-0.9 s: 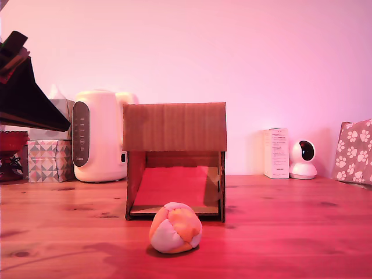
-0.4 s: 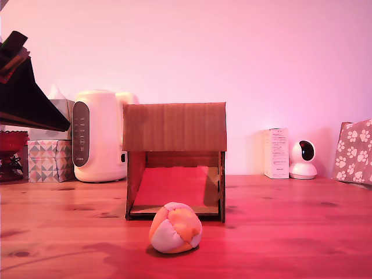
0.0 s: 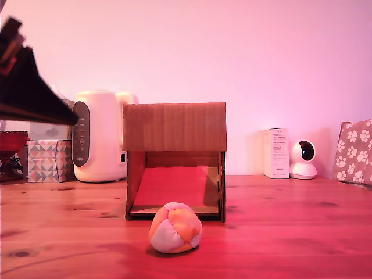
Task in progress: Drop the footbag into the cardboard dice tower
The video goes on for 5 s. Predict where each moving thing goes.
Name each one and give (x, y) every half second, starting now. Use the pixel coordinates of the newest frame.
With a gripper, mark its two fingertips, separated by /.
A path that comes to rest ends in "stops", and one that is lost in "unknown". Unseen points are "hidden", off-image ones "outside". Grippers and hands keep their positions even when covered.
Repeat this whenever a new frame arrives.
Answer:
orange and white footbag: (176, 228) (176, 228) (176, 228) (176, 228) (176, 228) (175, 228) (170, 211) (156, 140) (165, 96) (173, 52) (174, 95)
gripper: (80, 118)/(81, 118) (116, 128)/(116, 127) (148, 154)/(151, 152) (146, 169)/(172, 166) (160, 203)/(188, 211) (174, 226)/(201, 239) (178, 229)/(184, 230) (158, 135)/(162, 133) (147, 66)/(152, 63) (171, 37)/(177, 33) (181, 83)/(186, 81)

